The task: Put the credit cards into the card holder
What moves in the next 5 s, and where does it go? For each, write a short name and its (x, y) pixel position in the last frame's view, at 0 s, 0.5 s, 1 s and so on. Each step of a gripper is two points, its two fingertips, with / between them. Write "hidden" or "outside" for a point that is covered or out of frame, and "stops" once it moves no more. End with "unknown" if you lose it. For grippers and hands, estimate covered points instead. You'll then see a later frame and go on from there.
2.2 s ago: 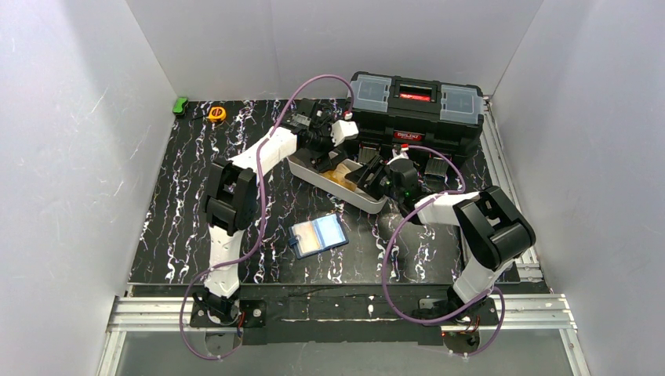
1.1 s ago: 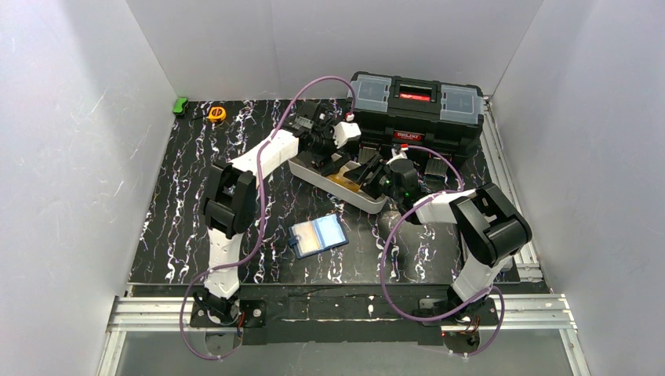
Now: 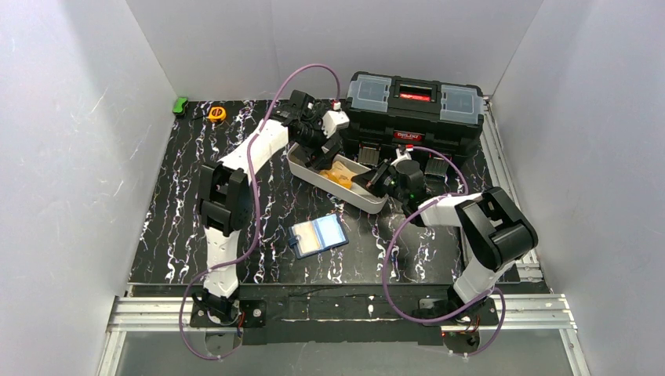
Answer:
orange credit card: (339, 176) (338, 175) (338, 175) (333, 175) (327, 175) (321, 182) (315, 190) (315, 180) (312, 152) stops
robot's left gripper: (324, 143)/(333, 165) (317, 137)/(327, 158) (323, 137)/(322, 166) (325, 138)/(323, 168) (327, 161)/(323, 179) (325, 173)/(324, 179) (321, 187)/(321, 187) (315, 163)/(315, 163) (307, 150)/(307, 150) stops
robot's right gripper: (354, 177)/(354, 177) (358, 174)/(358, 174) (354, 169)/(354, 169) (347, 165)/(347, 165) (337, 170)/(337, 170) (330, 176)/(330, 176) (324, 182)/(327, 176) (348, 183)/(356, 166) (326, 168)/(330, 159) (319, 161)/(320, 151) (316, 152)/(316, 151)

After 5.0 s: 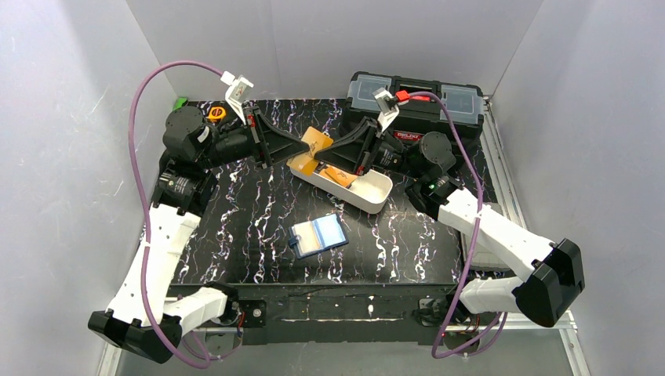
orange credit card: (312, 151) (321, 156) (325, 181) (327, 212) (327, 228) stops
robot's left gripper: (308, 147)/(308, 147) (301, 147)/(310, 161) (285, 189)/(301, 211) (280, 212)/(291, 236) (287, 207)/(296, 231) (290, 210)/(297, 234) (289, 211)/(296, 235) (286, 212)/(293, 236) (292, 213)/(297, 239) (295, 219)/(297, 243) (293, 222)/(295, 243)
robot's right gripper: (316, 153)/(316, 152) (324, 153)/(324, 153) (332, 212)/(332, 212) (330, 226)/(330, 226) (328, 229)/(328, 229) stops

